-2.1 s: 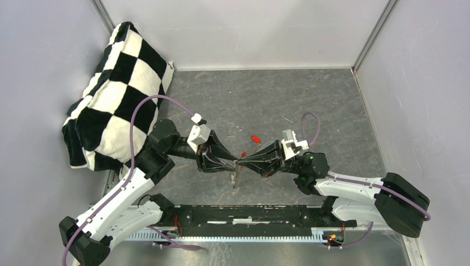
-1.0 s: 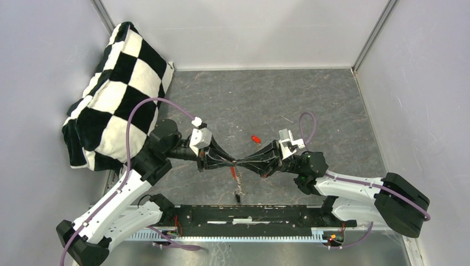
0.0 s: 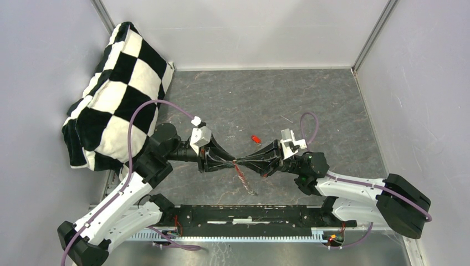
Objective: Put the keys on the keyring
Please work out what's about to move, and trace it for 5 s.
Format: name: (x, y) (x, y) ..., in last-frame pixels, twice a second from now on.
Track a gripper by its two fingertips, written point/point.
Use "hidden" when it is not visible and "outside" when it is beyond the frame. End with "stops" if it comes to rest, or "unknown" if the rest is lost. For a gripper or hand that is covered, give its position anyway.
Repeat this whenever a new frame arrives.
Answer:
metal keyring with red handle: (241, 173) (236, 175) (236, 173) (235, 164) (235, 163) (236, 162) (235, 163) (234, 164) (235, 162) (235, 161) (230, 162)
black-headed key: (253, 193) (237, 200) (241, 193) (240, 184) (238, 183) (237, 183) (234, 186) (235, 189) (236, 183) (234, 182) (228, 181)
robot's left gripper: (235, 160)/(235, 165) (236, 160)/(235, 166) (235, 157)/(235, 164) (232, 149)/(234, 159) (230, 148)/(232, 157) (230, 155)/(231, 162) (233, 158)/(233, 162) (233, 161)/(233, 161) (234, 159)/(234, 159) (232, 158)/(232, 158) (225, 156)/(225, 156)
robot's right gripper: (236, 160)/(236, 160) (236, 160)/(236, 160) (236, 157)/(236, 157) (235, 156)/(235, 156) (236, 155)/(236, 155) (236, 156)/(236, 156) (235, 156)/(235, 156) (235, 157)/(235, 157) (235, 156)/(235, 156) (236, 162)/(236, 156) (234, 161)/(235, 150)

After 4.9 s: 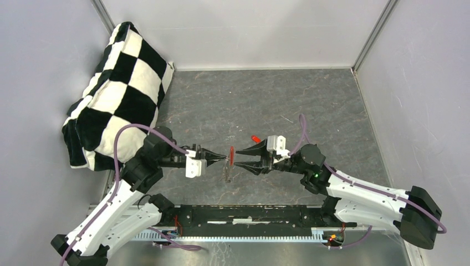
red-headed key: (257, 140) (257, 140) (257, 140) (257, 140) (256, 140) (256, 140) (255, 140) (256, 141) (259, 150) stops
robot's right gripper: (234, 162)/(235, 152) (239, 151)/(242, 140) (259, 154)/(266, 147) (258, 147)/(263, 144) (256, 145)/(260, 144) (259, 142)/(264, 141) (258, 141)/(260, 140) (259, 138)/(259, 138) (264, 154)/(264, 154) (264, 156)/(269, 151) (262, 148)/(279, 138)

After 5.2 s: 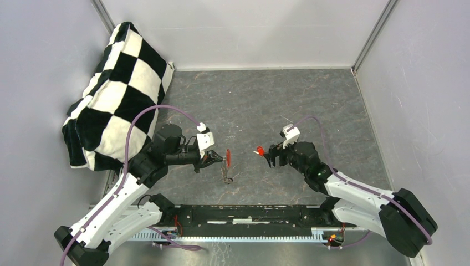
red-headed key: (259, 151) (259, 151) (260, 151) (262, 151) (262, 152) (257, 158) (243, 158) (233, 159) (228, 156) stops
robot's right gripper: (264, 153)/(279, 145) (262, 160)/(270, 154) (263, 157)/(269, 152) (264, 155)/(265, 154) (265, 152)/(265, 152) (259, 158)/(259, 158) (242, 156)/(242, 156) (232, 158)/(232, 158) (227, 154)/(227, 154) (226, 152)/(226, 152) (223, 151)/(223, 151)

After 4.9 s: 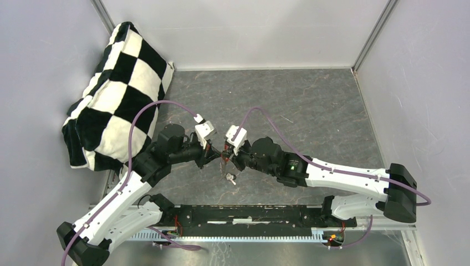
red-headed key: (225, 156) (225, 157) (225, 157) (225, 155) (225, 153) (225, 150) (231, 149) stops
black-headed key: (231, 178) (231, 178) (231, 177) (231, 177) (231, 177) (232, 176) (233, 175) (237, 177) (239, 178) stops
robot's left gripper: (221, 154)/(221, 154) (221, 153)/(221, 153) (221, 153)/(221, 153) (220, 153)/(220, 153) (220, 153)/(220, 153) (220, 150)/(220, 150) (226, 150)/(226, 150) (227, 149)/(227, 149) (230, 150)/(232, 153) (231, 150)/(232, 153) (230, 154)/(230, 154)
robot's right gripper: (223, 152)/(223, 152) (223, 149)/(223, 149) (221, 151)/(221, 151) (223, 148)/(223, 148) (224, 147)/(224, 147) (226, 145)/(226, 145) (232, 145)/(232, 145) (235, 145)/(235, 145) (233, 147)/(233, 147) stops

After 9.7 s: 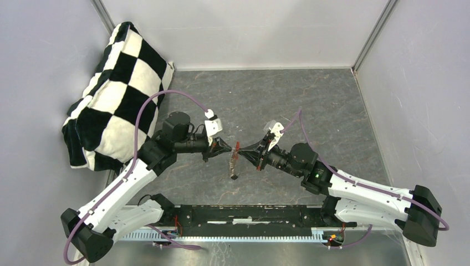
metal keyring with red handle: (236, 156) (233, 158) (237, 162) (238, 162) (238, 162) (238, 162) (238, 162) (238, 162) (239, 161) (237, 162) (235, 169)
red-headed key: (237, 155) (238, 159) (258, 152) (258, 152) (258, 152) (258, 152) (258, 152) (258, 152) (258, 152) (254, 153) (244, 157)
black-headed key: (234, 177) (234, 177) (224, 177) (224, 177) (224, 177) (224, 177) (224, 177) (224, 177) (226, 177) (230, 180) (237, 183)
robot's left gripper: (231, 148)/(231, 148) (231, 143)/(231, 143) (230, 149)/(230, 149) (229, 152)/(231, 160) (227, 147)/(229, 153) stops
robot's right gripper: (238, 150)/(238, 150) (239, 151)/(241, 148) (247, 148)/(254, 141) (262, 160)/(270, 155) (254, 160)/(260, 156) (254, 157)/(259, 154) (255, 156)/(258, 154) (256, 156)/(258, 154) (256, 154)/(256, 154) (254, 151)/(254, 151) (244, 156)/(244, 156)

